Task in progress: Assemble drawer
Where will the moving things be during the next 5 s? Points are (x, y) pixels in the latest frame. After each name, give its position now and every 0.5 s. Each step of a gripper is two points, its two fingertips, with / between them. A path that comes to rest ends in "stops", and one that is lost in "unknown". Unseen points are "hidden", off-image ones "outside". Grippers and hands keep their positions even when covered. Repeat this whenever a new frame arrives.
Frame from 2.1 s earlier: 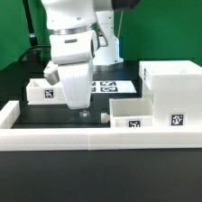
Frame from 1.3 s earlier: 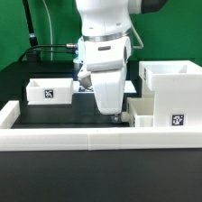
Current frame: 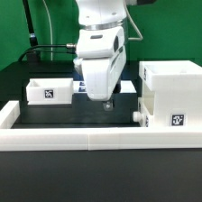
white drawer with round knob: (50, 91) (50, 91) (50, 91) (50, 91) (50, 91) (50, 91) (50, 91) (50, 91) (50, 91) (52, 91) (57, 89)
gripper: (111, 109)/(117, 95) (86, 92)/(94, 80) (70, 81)/(81, 71) (55, 83)/(75, 76) (51, 82)/(76, 76) (53, 82)/(80, 79) (57, 88)/(83, 87) (60, 93)/(85, 91) (63, 93)/(81, 92) (71, 93)/(73, 93) (71, 93)/(73, 93)

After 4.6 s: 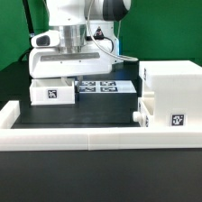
white drawer with round knob: (52, 92) (58, 88) (64, 84) (69, 82) (73, 86) (78, 89) (83, 89) (88, 91) (93, 93) (97, 94) (98, 94)
gripper: (71, 93)/(73, 93) (74, 91)/(75, 91) (83, 82)/(85, 82) (88, 81)/(90, 80) (82, 86)/(83, 86) (81, 87)/(82, 86) (84, 86)/(85, 85) (88, 87)/(88, 87) (93, 89)/(93, 88) (92, 89)/(92, 89) (94, 90)/(94, 90)

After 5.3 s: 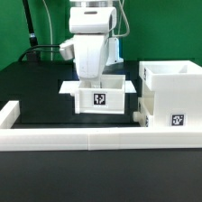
white drawer with round knob: (100, 94) (107, 94) (111, 95) (121, 96) (126, 96) (128, 96) (137, 96) (138, 96) stops
gripper: (96, 91)/(96, 90) (102, 90)/(102, 90) (106, 92)/(106, 91) (111, 92)/(111, 92) (113, 93)/(113, 93) (115, 93)/(115, 93) (125, 93)/(125, 92) (126, 94)/(124, 90) (125, 83)/(122, 74) (98, 71)/(96, 63) (88, 82)/(87, 72)

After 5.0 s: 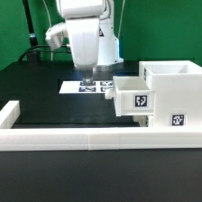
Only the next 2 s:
white drawer with round knob: (138, 96) (141, 96) (152, 96) (164, 96) (164, 96)
gripper: (88, 82)/(87, 72) (91, 95)/(92, 83) (115, 97)/(115, 84) (128, 97)/(129, 84) (115, 82)/(118, 73)

